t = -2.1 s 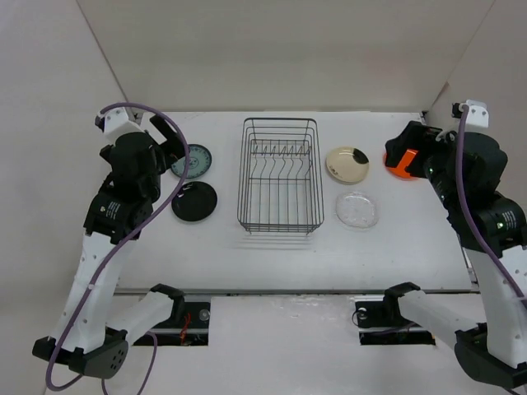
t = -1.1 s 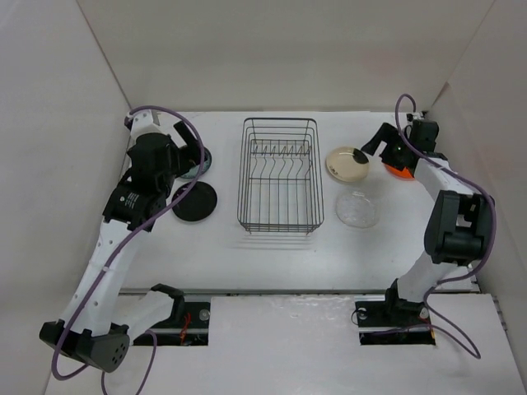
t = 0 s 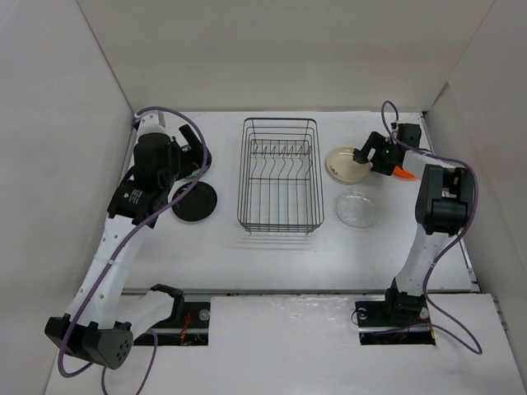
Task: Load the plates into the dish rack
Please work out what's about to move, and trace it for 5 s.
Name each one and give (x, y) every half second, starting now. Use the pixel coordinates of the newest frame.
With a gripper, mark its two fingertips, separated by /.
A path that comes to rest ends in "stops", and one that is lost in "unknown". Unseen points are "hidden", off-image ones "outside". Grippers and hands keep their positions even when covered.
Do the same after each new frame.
cream plate: (348, 165) (348, 165) (346, 163) (348, 152) (353, 119) (317, 137) (314, 147) (309, 152) (305, 156) stops
robot's right gripper: (354, 159)/(370, 168) (356, 158)/(368, 165) (364, 166)/(364, 166) (371, 159)/(371, 159) (370, 113)/(370, 113) (336, 131)/(336, 131) (333, 137)/(333, 137) (323, 141)/(325, 141) (309, 142)/(332, 141) (403, 156)/(417, 175) (411, 166)/(419, 186)

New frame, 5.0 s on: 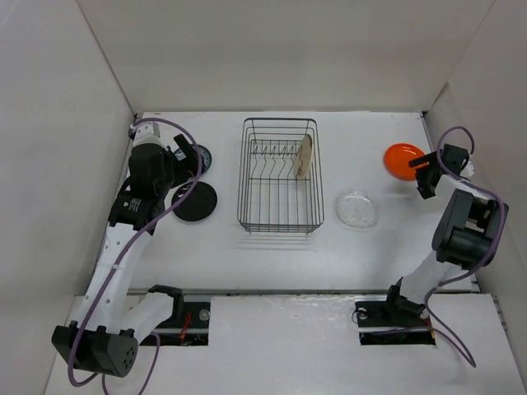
orange plate: (406, 161) (406, 161) (405, 160) (403, 158) (399, 157) (395, 135) (361, 110) (327, 122) (304, 134) (302, 137) (301, 142)
robot's left gripper: (173, 168)/(201, 156) (171, 167)/(199, 154) (170, 167)/(198, 154) (165, 167)/(194, 154) (162, 167)/(191, 154) (164, 168)/(192, 154) stops
robot's right gripper: (411, 166)/(419, 186) (410, 169)/(414, 180) (410, 168)/(414, 176) (411, 175)/(412, 177) (413, 172)/(413, 172) (411, 145)/(411, 145) (383, 116)/(383, 116) (327, 122)/(327, 122) (320, 127)/(320, 127) (314, 132)/(314, 132) (317, 131)/(317, 131)

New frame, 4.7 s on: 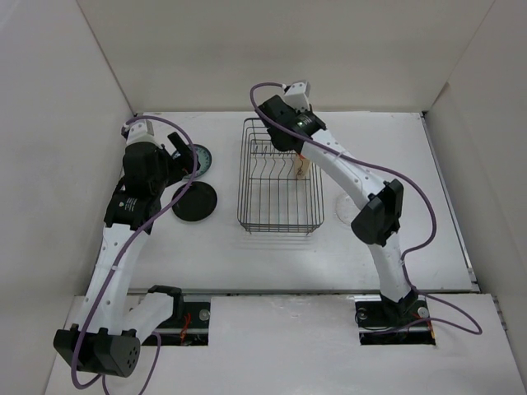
orange plate: (301, 138) (300, 144) (297, 153) stops
clear glass plate: (357, 210) (357, 210) (357, 210) (357, 210) (357, 210) (357, 210) (361, 203) (347, 174) (326, 135) (296, 134) (287, 139)
robot's left gripper: (167, 167)/(195, 154) (168, 166)/(196, 153) (167, 166)/(196, 153) (168, 167)/(196, 154) (186, 169)/(212, 157) (186, 169)/(212, 158) (184, 169)/(210, 158) (183, 169)/(209, 158) (180, 169)/(206, 157) (171, 171)/(197, 157) (170, 172)/(196, 157)
robot's right gripper: (316, 130)/(316, 130) (315, 134)/(315, 134) (310, 138)/(313, 137) (306, 145)/(316, 144) (362, 173)/(381, 181) (374, 202)/(388, 217) (377, 215)/(378, 216) (374, 202)/(374, 202) (352, 142)/(352, 142) (317, 138)/(317, 138) (314, 135)/(314, 135)

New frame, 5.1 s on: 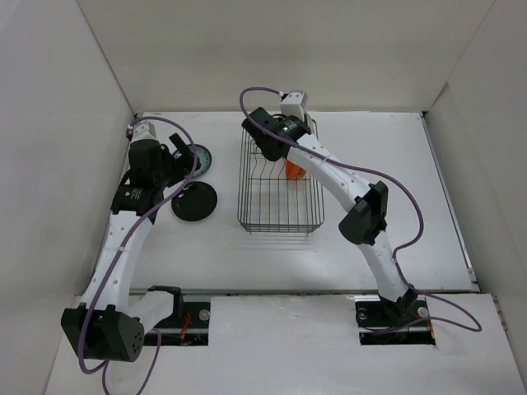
clear glass plate: (286, 140) (282, 146) (281, 149) (280, 153) (280, 155) stops
black plate: (194, 202) (194, 202) (194, 202) (194, 202) (194, 202) (194, 202) (194, 202) (194, 202) (196, 199) (199, 201) (205, 171)
robot's left gripper: (171, 172)/(196, 157) (173, 172)/(199, 157) (174, 172)/(199, 158) (172, 170)/(198, 156) (172, 170)/(198, 156) (169, 171)/(195, 156) (156, 193)/(177, 172) (181, 230)/(193, 208) (188, 218)/(190, 212) (188, 216)/(188, 215) (178, 175)/(179, 175)
robot's right gripper: (312, 137)/(312, 137) (307, 141)/(307, 141) (302, 138)/(302, 138) (298, 140)/(298, 140) (293, 144)/(293, 144) (279, 150)/(290, 149) (266, 158)/(295, 148) (251, 188)/(266, 166) (255, 184)/(269, 162) (264, 167)/(282, 151) (250, 150)/(265, 136)

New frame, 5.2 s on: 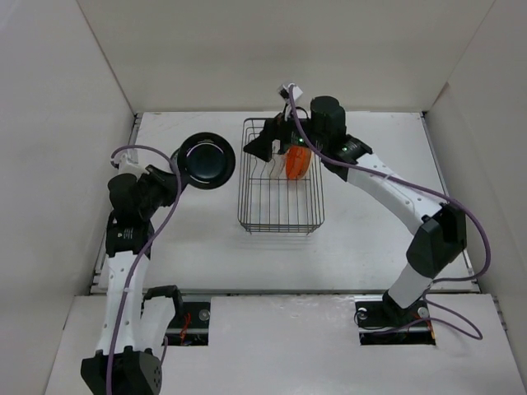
black plate: (207, 160) (226, 154) (253, 145) (275, 137) (273, 142) (271, 148) (269, 156) stops
blue patterned plate: (191, 161) (191, 161) (191, 161) (191, 161) (191, 161) (191, 161) (191, 161) (191, 161) (191, 159) (203, 158) (215, 153)
robot's left gripper: (187, 176)/(187, 176) (198, 172)/(200, 170) (170, 179)/(188, 158) (162, 191)/(181, 169) (161, 191)/(180, 170) (161, 191)/(180, 169) (162, 195)/(178, 171) (171, 201)/(181, 179) (178, 178)/(181, 169) (181, 173)/(181, 172) (198, 162)/(198, 161)
robot's right gripper: (244, 148)/(258, 135) (228, 153)/(229, 152) (258, 121)/(259, 121) (290, 137)/(292, 137) (282, 141)/(284, 141) (279, 145)/(280, 145) (263, 145)/(285, 145) (251, 117)/(284, 116) (238, 142)/(270, 135) (236, 141)/(267, 132) (252, 128)/(275, 117)

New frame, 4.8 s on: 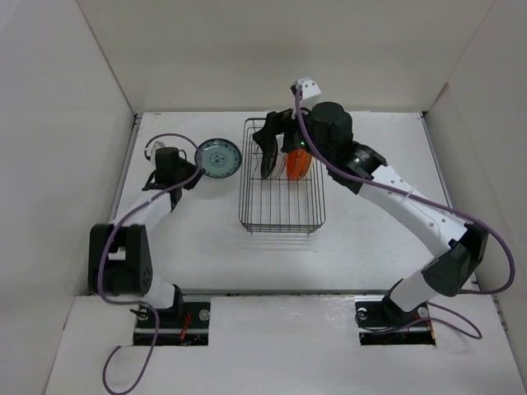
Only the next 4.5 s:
blue patterned plate: (218, 158) (212, 146) (227, 140) (247, 142) (263, 146) (262, 151) (261, 155) stops
robot's left gripper: (201, 170)/(202, 170) (194, 160)/(195, 160) (206, 153)/(206, 153) (187, 173)/(205, 153) (173, 184)/(193, 162) (169, 184)/(189, 162) (168, 184)/(187, 162) (165, 182)/(185, 160) (137, 145)/(164, 124) (111, 150)/(140, 126)
robot's right gripper: (252, 135)/(278, 125) (240, 138)/(259, 127) (236, 142)/(241, 139) (253, 125)/(254, 125) (279, 143)/(280, 143) (274, 142)/(275, 142) (269, 145)/(277, 147) (256, 138)/(285, 139) (342, 126)/(377, 129) (422, 157)/(457, 166)

